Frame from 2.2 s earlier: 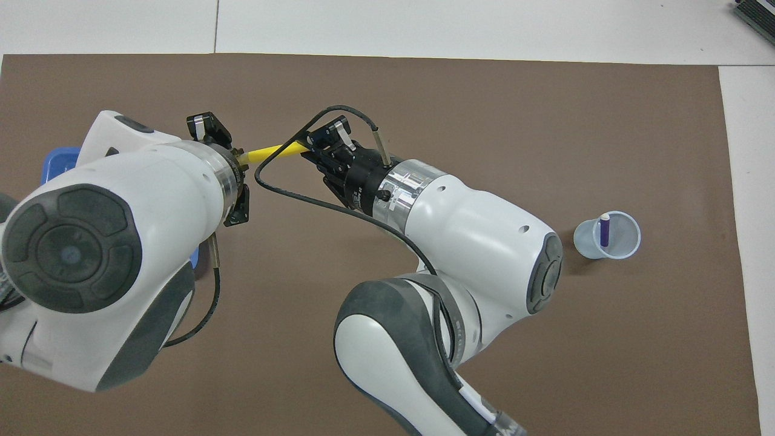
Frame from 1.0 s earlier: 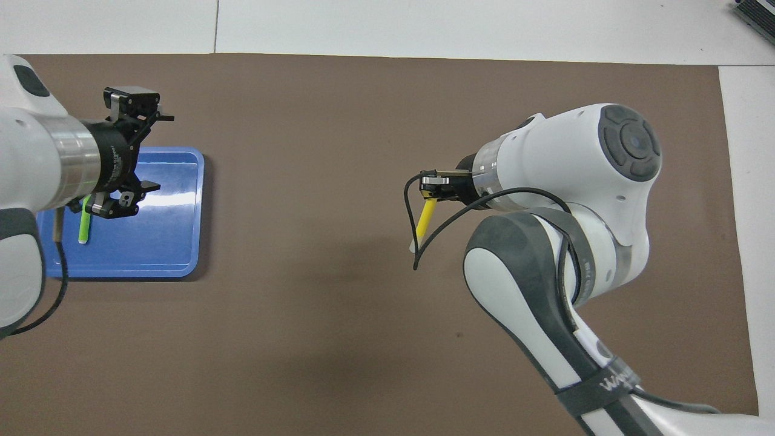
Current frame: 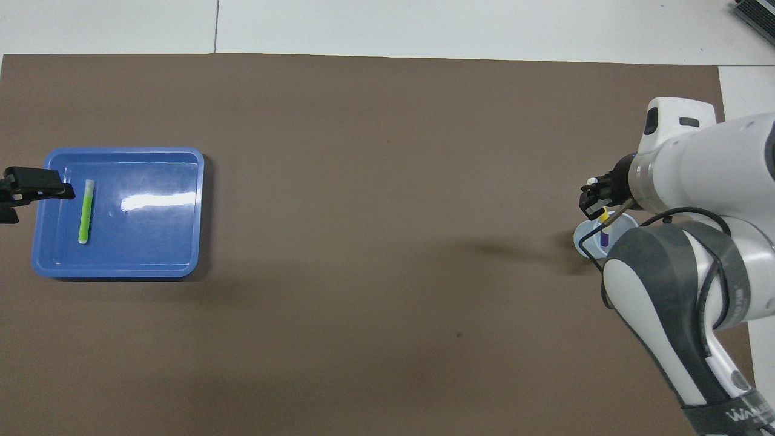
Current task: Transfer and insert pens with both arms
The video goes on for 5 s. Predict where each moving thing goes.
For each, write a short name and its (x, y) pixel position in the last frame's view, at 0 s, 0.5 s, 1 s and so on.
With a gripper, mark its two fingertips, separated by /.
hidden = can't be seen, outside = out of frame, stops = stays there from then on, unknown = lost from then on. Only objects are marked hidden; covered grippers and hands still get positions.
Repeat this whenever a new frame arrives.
yellow pen: (601, 210) (627, 212) (616, 220) (608, 226) (602, 230) (602, 231) hidden hidden hidden hidden hidden
robot's left gripper: (66, 189)/(13, 213) (49, 210)/outside (63, 199)/(14, 205) (72, 196)/(25, 200) (88, 195)/(45, 195) (92, 190)/(50, 189) (94, 192)/(56, 190) (93, 191)/(62, 190) (95, 191)/(70, 190) (86, 189)/(79, 188) (86, 189)/(79, 188)
robot's right gripper: (594, 184)/(585, 190) (626, 188)/(619, 195) (613, 204)/(605, 211) (606, 211)/(599, 217) (622, 204)/(598, 224) (626, 198)/(584, 230) (584, 220)/(539, 235) (536, 238)/(491, 236) (511, 237)/(472, 217) (480, 227)/(444, 202) (455, 226)/(427, 188)

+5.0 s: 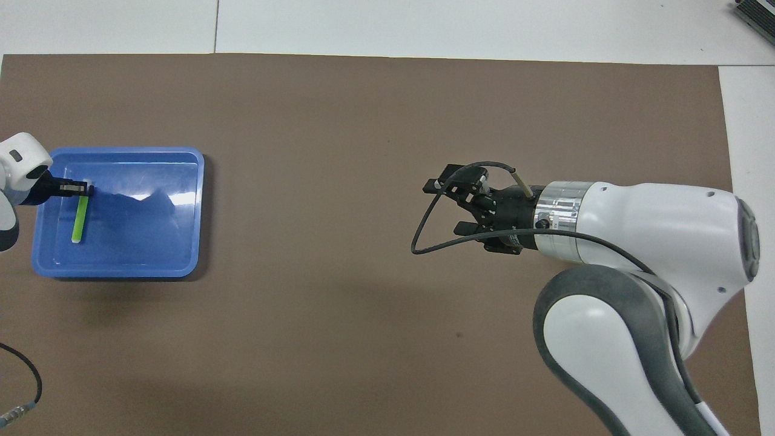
green pen: (81, 212) (75, 205) (77, 196) (90, 179) (116, 150) (153, 148) (209, 155) (240, 162) (246, 161) stops
robot's left gripper: (86, 189)/(79, 188) (80, 182)/(72, 182) (76, 168)/(68, 171) (78, 149)/(71, 155) (91, 129)/(87, 139) (148, 132)/(146, 143) (187, 147)/(187, 159) (210, 155)/(211, 166) stops
robot's right gripper: (455, 226)/(427, 188) (441, 232)/(412, 193) (441, 231)/(412, 193) (440, 231)/(410, 193) (426, 228)/(396, 190) (419, 226)/(389, 188) (382, 195)/(358, 154) (332, 204)/(308, 169) (311, 191)/(287, 153) (295, 187)/(269, 149) (283, 181)/(263, 152)

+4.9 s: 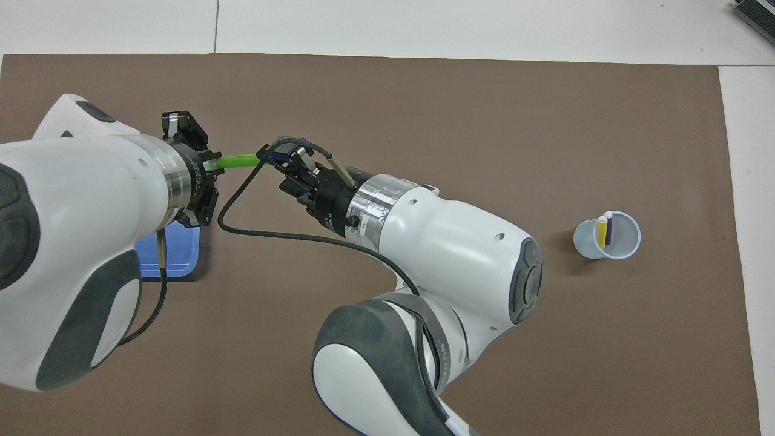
green pen: (247, 160) (247, 160) (247, 160) (247, 160) (248, 160) (255, 159) (312, 189) (422, 217) (498, 230) hidden hidden
robot's left gripper: (211, 156)/(214, 167) (211, 156)/(214, 167) (211, 156)/(213, 168) (211, 157)/(214, 168) (211, 157)/(214, 168) (197, 131)/(211, 193) (184, 125)/(196, 192) (119, 120)/(105, 183) (46, 159)/(2, 202) (44, 190)/outside (42, 208)/outside
robot's right gripper: (283, 181)/(262, 152) (285, 176)/(267, 150) (281, 166)/(273, 153) (280, 161)/(273, 152) (280, 161)/(273, 151) (287, 160)/(281, 150) (334, 175)/(326, 169) (430, 207)/(420, 207) (543, 207)/(534, 214) (602, 186)/(596, 195) (609, 201)/(603, 210)

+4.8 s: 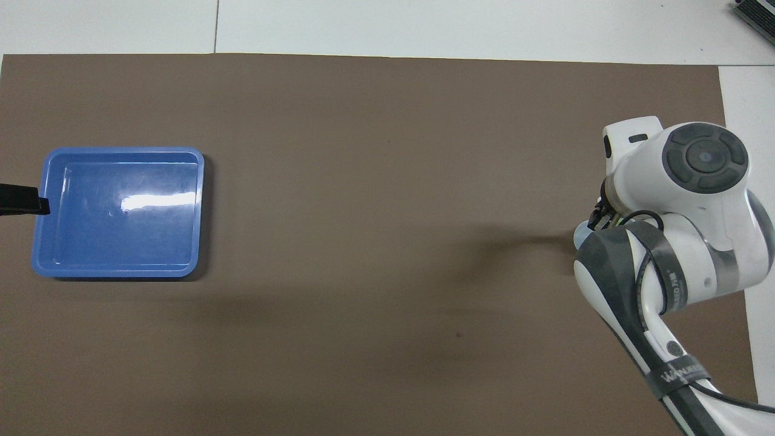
robot's left gripper: (39, 204)/outside (55, 206)/outside (82, 197)/(11, 198) (77, 200)/(5, 201) (73, 200)/(1, 201) (70, 199)/outside (70, 199)/outside (64, 197)/outside (75, 197)/(3, 198) stops
robot's right gripper: (606, 197)/(600, 206) (621, 194)/(601, 220) (639, 206)/(602, 245) (658, 237)/(610, 261) (691, 230)/(639, 250) (687, 205)/(632, 224) (703, 203)/(645, 214) stops

